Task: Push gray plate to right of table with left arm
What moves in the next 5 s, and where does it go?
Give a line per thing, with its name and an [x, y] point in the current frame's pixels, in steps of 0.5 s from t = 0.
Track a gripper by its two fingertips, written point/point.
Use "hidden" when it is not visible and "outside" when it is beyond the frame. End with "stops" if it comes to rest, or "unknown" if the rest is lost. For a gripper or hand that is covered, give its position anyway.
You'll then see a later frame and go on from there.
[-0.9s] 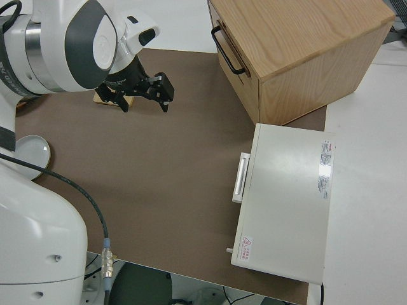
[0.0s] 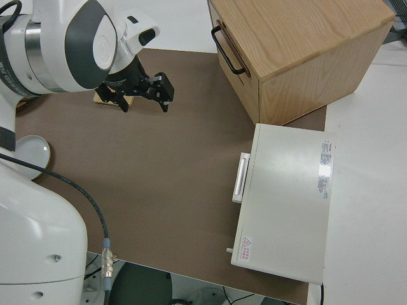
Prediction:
gray plate: [28, 158] [28, 158] [28, 158] [28, 158] [28, 158] [28, 158] [30, 158] [31, 158] [52, 159] [83, 162] [112, 166]
left gripper: outside outside outside outside [14, 151]/[9, 161] [20, 155]/[16, 160] [19, 155]/[16, 159] [18, 155]/[16, 158] [37, 157]/[36, 160] [67, 160]/[65, 162] [94, 165]/[92, 167]

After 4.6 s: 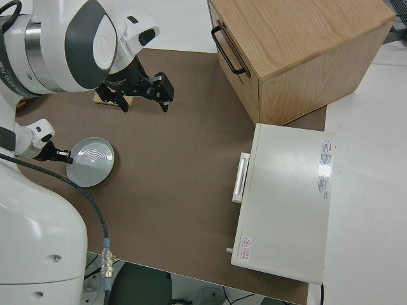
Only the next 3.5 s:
gray plate: [90, 162] [118, 166] [146, 171] stops
left gripper: [73, 161]/[71, 163] [100, 166]/[98, 168] [126, 171]/[124, 174] [126, 165]/[112, 168] [120, 156]/[97, 160] [78, 133]/[54, 136] outside outside

